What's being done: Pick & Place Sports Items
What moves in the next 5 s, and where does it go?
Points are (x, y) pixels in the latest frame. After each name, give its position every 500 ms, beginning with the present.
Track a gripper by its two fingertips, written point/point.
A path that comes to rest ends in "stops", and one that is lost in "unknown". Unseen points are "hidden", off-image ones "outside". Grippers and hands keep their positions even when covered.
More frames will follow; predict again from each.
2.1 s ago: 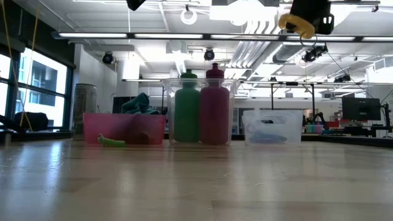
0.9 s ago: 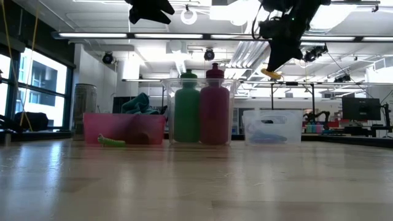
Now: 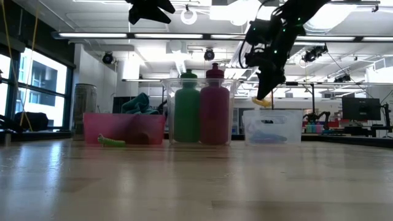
yellow coil keychain: (262, 103) (262, 113) (262, 126) (261, 131) stops
robot's left gripper: (170, 16)/(174, 6) (170, 15)/(174, 4) (170, 14)/(174, 4) (171, 9)/outside outside outside outside outside outside outside outside
robot's right gripper: (259, 99)/(259, 99) (261, 114)/(261, 114) (259, 113)/(260, 114) (262, 103)/(265, 104) (263, 74)/(267, 77) (266, 47)/(270, 53) (267, 29)/(271, 37) (272, 1)/(273, 14) outside outside outside

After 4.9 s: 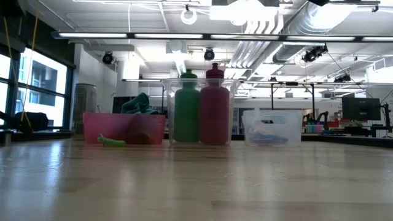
green coil keychain: hidden hidden hidden hidden hidden hidden hidden (17, 129) (80, 91) (143, 53) (194, 21)
robot's left gripper: outside outside outside outside outside outside outside outside (88, 85)/(88, 84) (178, 23)/(178, 23) (188, 17)/(188, 16)

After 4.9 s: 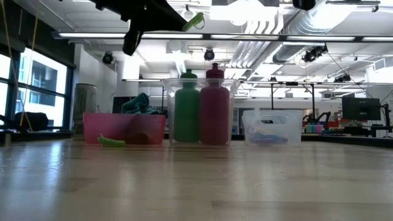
green coil keychain: (193, 22) (196, 17) (196, 15) (196, 14) (196, 10) (196, 10) (196, 9) (195, 7) (195, 0) hidden (268, 14)
robot's left gripper: (187, 19)/(187, 18) (190, 14)/(190, 13) (190, 12)/(190, 11) (191, 9)/(191, 9) (191, 6)/(191, 6) (190, 8)/(190, 7) (190, 11)/(191, 6) (189, 11)/outside (186, 18)/outside (179, 20)/outside (177, 34)/(181, 15)
robot's right gripper: outside outside outside/(218, 0) outside/(208, 11) (190, 2)/(198, 19) (190, 7)/(192, 12) (190, 6)/(191, 9) (190, 4)/(191, 7) outside outside (265, 10)/(266, 11)

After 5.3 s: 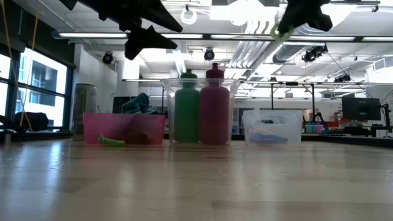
green coil keychain: (282, 31) (287, 51) (280, 70) (273, 89) (268, 111) (266, 129) stops
robot's left gripper: (177, 38)/(181, 22) (168, 47)/(173, 36) (162, 44)/(167, 34) (163, 41)/(167, 30) (162, 41)/(168, 30) (162, 41)/(168, 30) (150, 36)/(154, 25) (133, 28)/(134, 15) (113, 37)/(107, 22) (101, 58)/(94, 44) (112, 85)/(106, 78)
robot's right gripper: (279, 32)/(280, 33) (279, 54)/(280, 54) (273, 73)/(273, 73) (267, 93)/(267, 93) (268, 104)/(269, 105) (267, 102)/(270, 104) (267, 76)/(271, 79) (272, 53)/(277, 57) (275, 37)/(279, 43) (281, 15)/(282, 24) outside/(293, 7)

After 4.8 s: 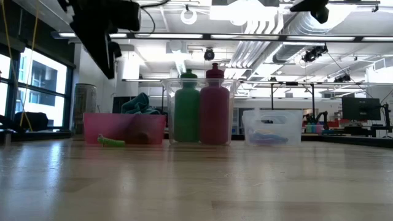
green coil keychain: (111, 142) (111, 142) (111, 142) (111, 142) (113, 142) (115, 142) (113, 142) (113, 142) (107, 142) (101, 140) (98, 125)
robot's left gripper: (110, 72)/(104, 62) (110, 103)/(102, 100) (118, 112)/(111, 109) (116, 118)/(108, 116) (108, 132)/(100, 130) (108, 132)/(101, 129) (114, 125)/(108, 123) (111, 132)/(105, 131) (101, 147)/(95, 148) (93, 140)/(93, 140) (99, 119)/(99, 119)
robot's right gripper: outside/(290, 10) outside/(296, 5) outside/(296, 5) outside/(297, 3) outside/(297, 3) outside/(297, 1) stops

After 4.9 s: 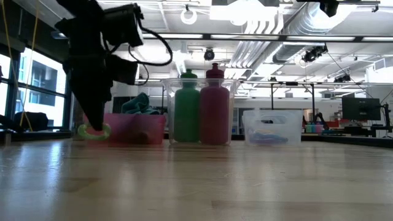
green coil keychain: (94, 131) (115, 102) (143, 70) (171, 38) (196, 12) (213, 13) (227, 13) hidden hidden hidden hidden
robot's left gripper: (98, 125)/(98, 124) (119, 92)/(119, 92) (167, 45)/(167, 44) (189, 10)/(189, 9) outside outside (231, 2)/(231, 2) outside outside outside outside
robot's right gripper: outside outside outside outside outside outside/(288, 1) outside/(284, 7) outside/(267, 10) outside outside outside

